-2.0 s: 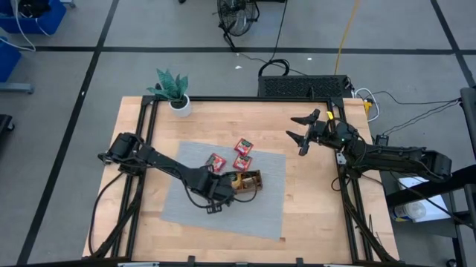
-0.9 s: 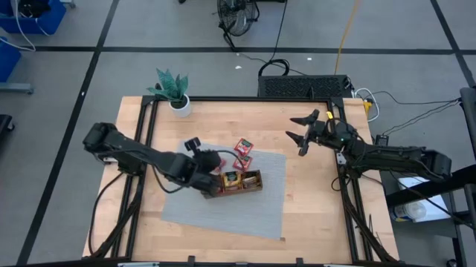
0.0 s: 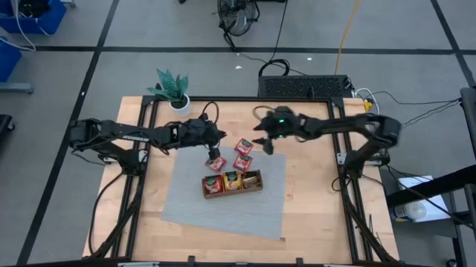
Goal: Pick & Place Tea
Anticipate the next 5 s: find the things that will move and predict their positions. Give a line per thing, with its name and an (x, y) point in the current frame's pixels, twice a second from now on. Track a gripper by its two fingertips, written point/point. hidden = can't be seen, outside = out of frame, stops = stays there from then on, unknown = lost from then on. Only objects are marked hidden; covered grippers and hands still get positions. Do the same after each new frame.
red tea packet: (243, 147) (243, 147) (242, 145) (241, 142) (236, 135) (232, 135) (229, 137) (227, 138) (226, 135) (224, 143) (221, 158)
robot's left gripper: (227, 134)/(227, 135) (226, 132)/(227, 133) (226, 132)/(226, 134) (225, 133)/(226, 134) (225, 133)/(226, 135) (220, 126)/(222, 129) (223, 132)/(227, 135) (223, 137)/(227, 139) (224, 137)/(224, 137) (211, 142)/(211, 142) (213, 163)/(213, 163)
robot's right gripper: (252, 138)/(254, 128) (238, 153)/(238, 142) (240, 150)/(241, 139) (243, 145)/(244, 141) (242, 139)/(242, 139) (238, 134)/(238, 134) (232, 140)/(232, 140) (231, 139)/(231, 139) (231, 140)/(232, 138) (240, 136)/(241, 133) (262, 113)/(264, 110)

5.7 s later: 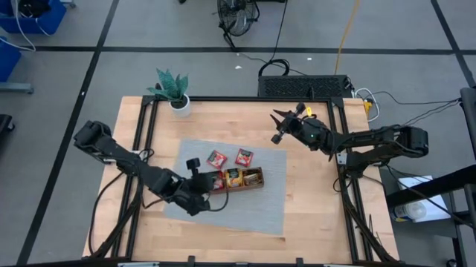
robot's left gripper: (216, 180)/(216, 180) (212, 184)/(212, 184) (215, 187)/(215, 187) (214, 183)/(214, 183) (215, 184)/(215, 184) (212, 181)/(212, 181) (212, 176)/(213, 180) (217, 175)/(219, 183) (197, 149)/(201, 156) (217, 138)/(222, 148) (217, 150)/(221, 160)

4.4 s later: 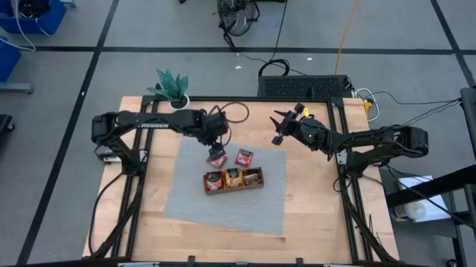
red tea packet: (216, 159) (216, 159) (216, 159) (216, 160) (216, 161) (216, 161) (216, 161) (216, 161) (214, 160) (210, 157) (206, 156)
robot's left gripper: (215, 139)/(221, 149) (216, 147)/(221, 157) (215, 153)/(219, 162) (217, 150)/(217, 150) (217, 152)/(219, 155) (214, 157)/(219, 168) (215, 161)/(215, 162) (216, 148)/(216, 148) (217, 156)/(218, 160) (218, 158)/(220, 168) (205, 150)/(208, 158)

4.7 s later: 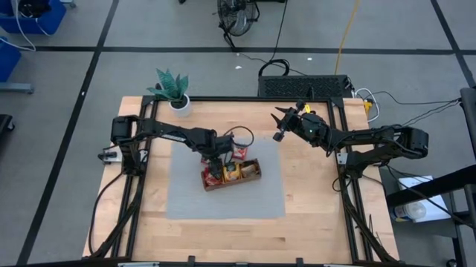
red tea packet: (209, 156) (204, 156) (205, 156) (205, 154) (205, 152) hidden (207, 154) (211, 164) (213, 173) stops
robot's left gripper: (212, 153)/(215, 162) (203, 150)/(207, 157) (197, 150)/(201, 159) (198, 151)/(201, 162) (200, 156)/(200, 157) (200, 146)/(200, 146) (203, 142)/(203, 142) (209, 156)/(208, 156) (206, 171)/(205, 171) (207, 167)/(207, 167) (204, 167)/(203, 167)

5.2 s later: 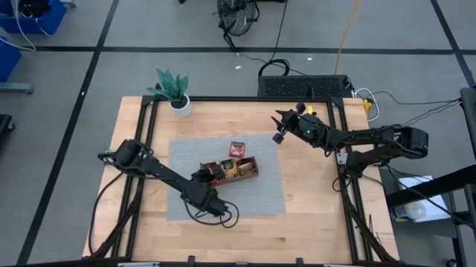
red tea packet: (212, 174) (210, 174) (207, 174) (206, 173) (206, 173) (206, 173) (206, 173) (205, 173) (199, 174) stops
red tea packet: (237, 150) (237, 150) (237, 150) (237, 150) (237, 150) (237, 150) (237, 150) (237, 150) (235, 145) (236, 143) (233, 140)
wooden tea organizer box: (229, 172) (228, 172) (226, 172) (226, 172) (226, 172) (226, 172) (226, 172) (225, 174) (219, 174) stops
robot's left gripper: (206, 167)/(204, 168) (208, 168)/(203, 171) (203, 163)/(195, 170) (208, 152)/(210, 164) (167, 121)/(178, 129) (169, 124)/(178, 131) (184, 135)/(189, 146) (184, 132)/(190, 142) stops
robot's right gripper: (271, 114)/(275, 109) (271, 114)/(275, 109) (271, 114)/(275, 109) (271, 114)/(275, 109) (274, 120)/(277, 115) (278, 120)/(281, 115) (247, 127)/(248, 122) (238, 152)/(237, 142) (239, 149)/(239, 140) (239, 145)/(239, 144) (236, 135)/(236, 135)

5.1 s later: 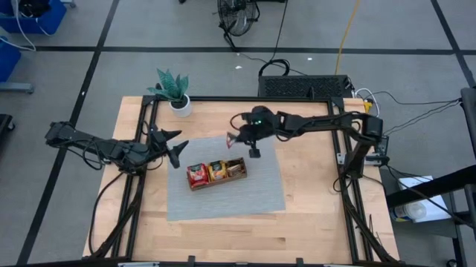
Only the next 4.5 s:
red tea packet: (232, 139) (219, 169) (216, 160) (216, 154) (216, 152) (214, 153) (203, 160) (198, 170) (202, 173) (202, 174)
robot's left gripper: (183, 131)/(190, 140) (183, 131)/(190, 139) (193, 134)/(199, 142) (207, 141)/(211, 146) (215, 144)/(218, 150) (217, 148)/(217, 148) (204, 147)/(204, 147) (197, 176)/(197, 177) (201, 178)/(202, 178) (202, 176)/(203, 179)
robot's right gripper: (234, 139)/(233, 139) (224, 167)/(224, 167) (217, 158)/(217, 158) (218, 148)/(218, 148) (218, 148)/(218, 148) (218, 146)/(218, 146) (227, 150)/(227, 144) (241, 132)/(243, 123) (251, 130)/(254, 121) (252, 130)/(255, 121)

